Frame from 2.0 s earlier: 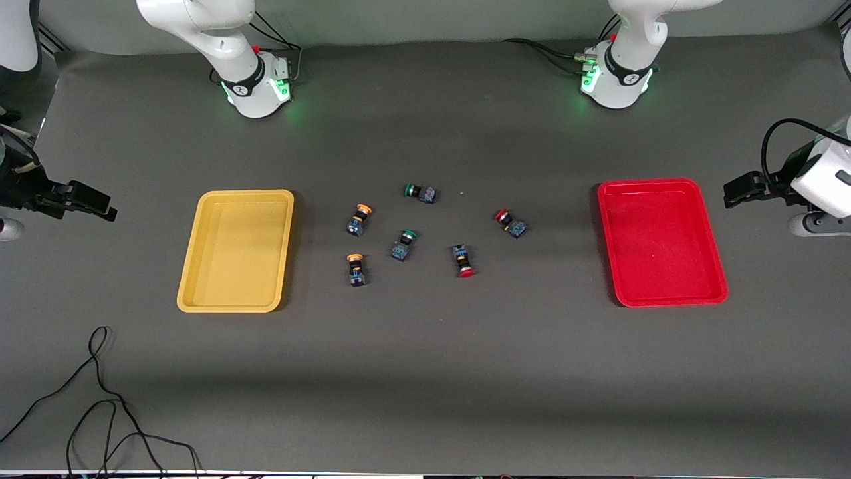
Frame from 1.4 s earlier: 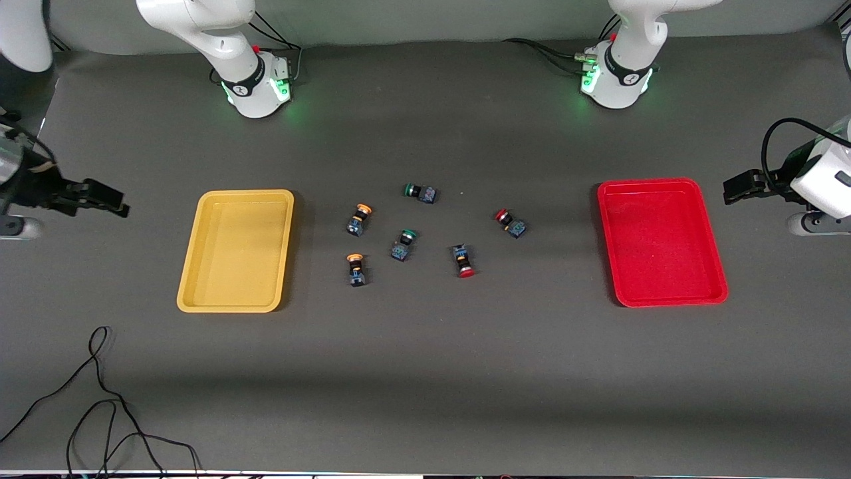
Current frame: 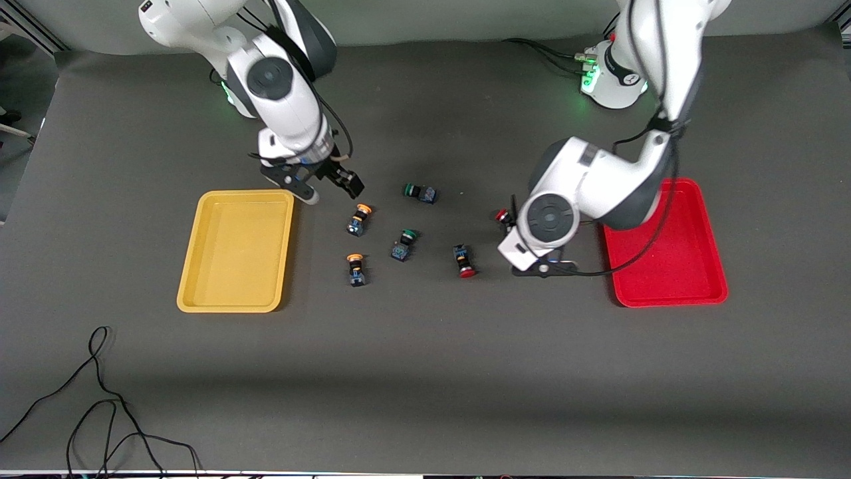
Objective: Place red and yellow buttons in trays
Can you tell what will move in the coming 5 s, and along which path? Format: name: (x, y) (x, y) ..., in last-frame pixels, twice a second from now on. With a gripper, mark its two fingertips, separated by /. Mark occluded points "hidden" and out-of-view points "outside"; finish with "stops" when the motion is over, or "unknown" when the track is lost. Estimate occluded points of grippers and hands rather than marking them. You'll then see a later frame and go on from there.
yellow push button: (359, 220) (359, 220) (359, 220) (360, 220) (317, 210) (228, 234) (175, 252) (201, 253) (215, 255) stops
red push button: (511, 224) hidden hidden hidden (517, 215) (578, 212) (647, 222) (638, 219) (634, 218) hidden hidden
robot's left gripper: (520, 232)/(559, 231) (506, 234)/(541, 228) (505, 233)/(536, 227) (503, 233)/(527, 226) (512, 229)/(526, 225) (584, 230)/(601, 228) (642, 234)/(659, 234) (636, 232)/(652, 233) (633, 226)/(655, 226) (622, 230)/(661, 231) (516, 259)/(554, 253)
robot's right gripper: (324, 178)/(354, 196) (347, 204)/(374, 221) (350, 216)/(370, 230) (355, 222)/(364, 228) (312, 207)/(323, 214) (211, 235)/(225, 237) (174, 255)/(187, 255) (201, 255)/(213, 254) (198, 261)/(219, 260) (164, 266)/(201, 263) (229, 254)/(269, 257)

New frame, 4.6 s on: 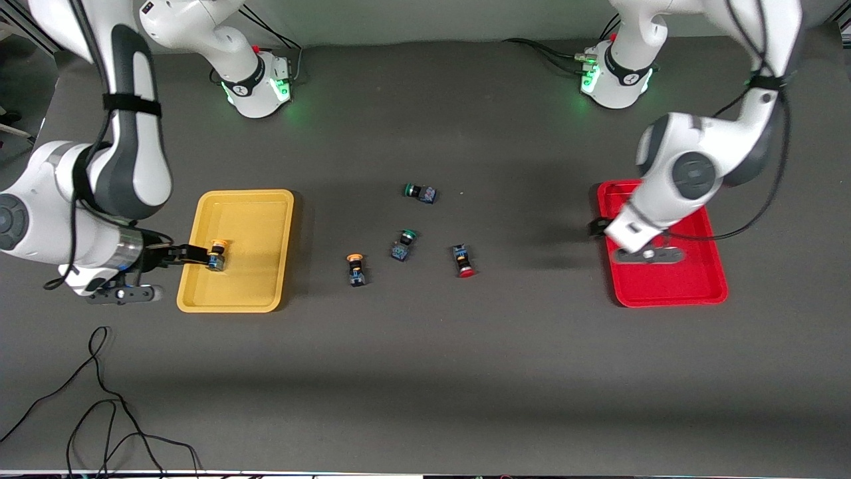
yellow push button: (356, 269) (356, 269) (356, 269) (356, 269) (356, 269) (364, 266) (311, 256) (242, 257) (247, 252) (261, 255) (261, 255)
red push button: (463, 261) (463, 261) (463, 261) hidden hidden (564, 267) (657, 261) (675, 252) (662, 257) hidden (662, 257)
robot's left gripper: (602, 236)/(641, 235) (490, 269)/(527, 261) (458, 283)/(490, 271) (455, 272)/(479, 263) (467, 269)/(478, 265) (550, 272)/(563, 270) (647, 264)/(660, 264) (665, 252)/(679, 253) (655, 251)/(694, 254) (615, 245)/(659, 243) (683, 227)/(733, 226)
robot's right gripper: (167, 263)/(206, 261) (257, 250)/(297, 255) (324, 253)/(360, 261) (337, 273)/(372, 278) (344, 279)/(373, 282) (356, 282)/(367, 283) (304, 274)/(317, 275) (232, 271)/(245, 270) (243, 263)/(256, 261) (219, 271)/(254, 269) (170, 262)/(212, 261)

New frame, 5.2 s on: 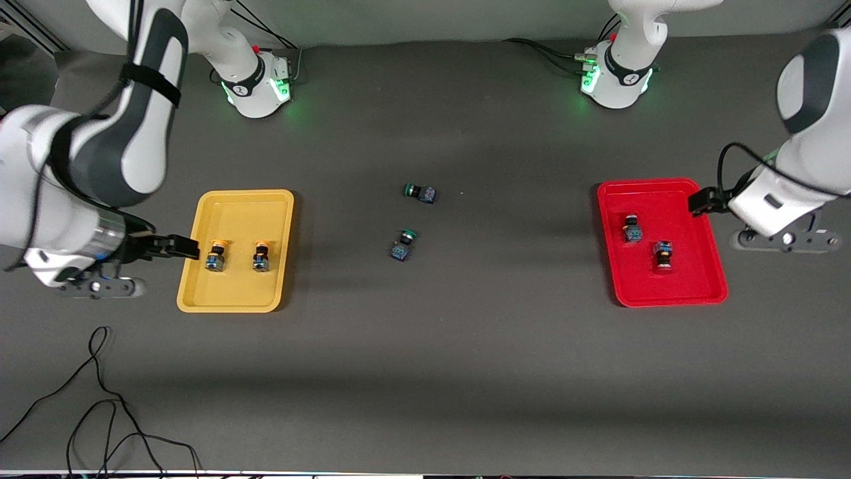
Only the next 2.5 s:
robot's left gripper: (696, 214)/(749, 214) (701, 201)/(756, 203) (698, 198)/(752, 199) stops
robot's right gripper: (153, 256)/(197, 255) (116, 242)/(166, 244) (78, 235)/(126, 237) (70, 228)/(116, 229) stops

